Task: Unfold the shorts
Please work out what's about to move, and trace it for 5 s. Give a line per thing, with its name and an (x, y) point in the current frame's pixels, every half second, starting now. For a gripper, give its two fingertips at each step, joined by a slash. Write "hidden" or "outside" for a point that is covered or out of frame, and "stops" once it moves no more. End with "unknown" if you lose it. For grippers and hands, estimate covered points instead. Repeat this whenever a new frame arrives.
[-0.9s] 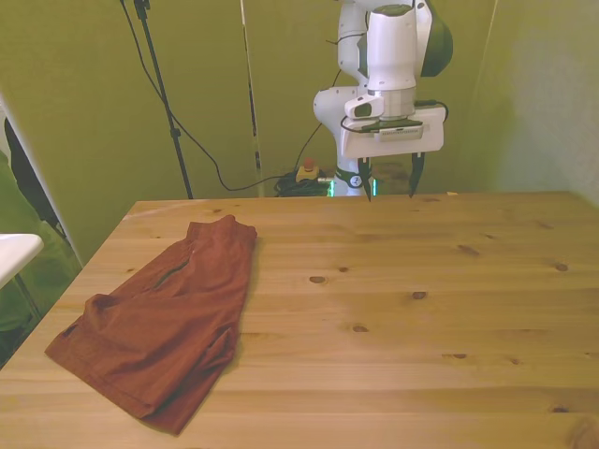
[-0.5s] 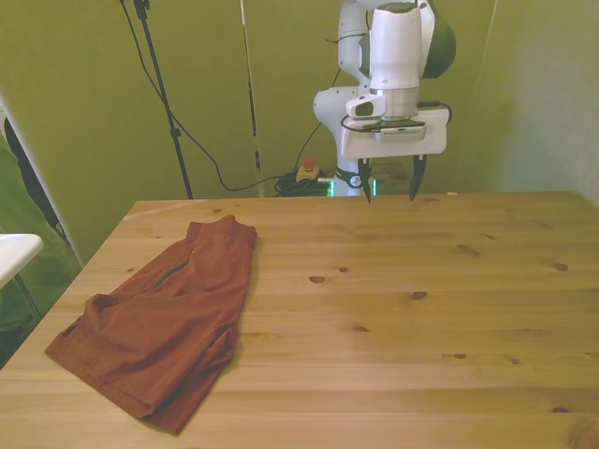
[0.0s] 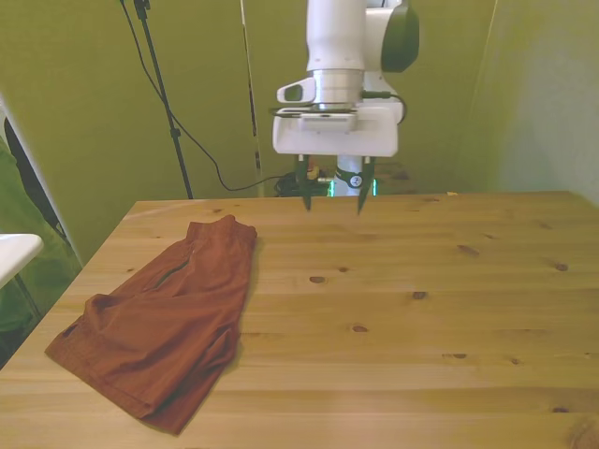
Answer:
rust-red shorts: (162, 326) (162, 326) (162, 326) (162, 326) (162, 326) (162, 326) (161, 326) (166, 326) (181, 329) (217, 339) (225, 340)
gripper: (299, 208)/(345, 212) (173, 237)/(205, 249) (105, 267)/(122, 287) (96, 291)/(106, 312) (104, 309)/(114, 328) (110, 318)/(116, 329) (113, 324)/(114, 325) (132, 300)/(132, 300) (308, 282)/(308, 282) (406, 312)/(406, 312) (381, 273)/(390, 275)

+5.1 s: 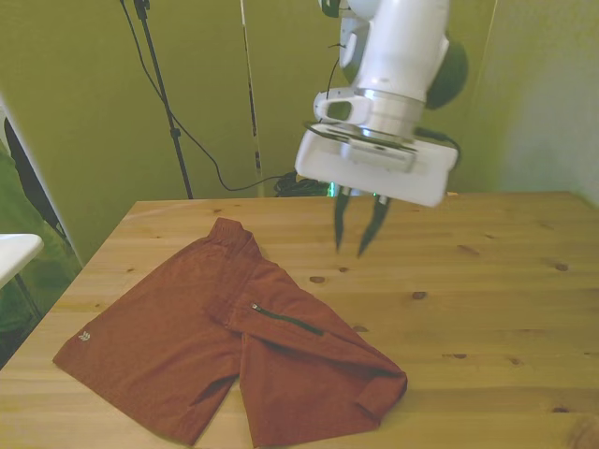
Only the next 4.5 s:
rust-red shorts: (225, 340) (225, 340) (225, 340) (225, 340) (225, 340) (225, 340) (225, 340) (231, 338) (258, 329) (299, 311)
gripper: (350, 252)/(359, 254) (226, 236)/(259, 244) (187, 267)/(233, 268) (177, 294)/(222, 293) (187, 313)/(234, 310) (206, 319)/(230, 317) (218, 318)/(224, 318) (248, 282)/(248, 282) (355, 242)/(355, 242) (389, 227)/(389, 227)

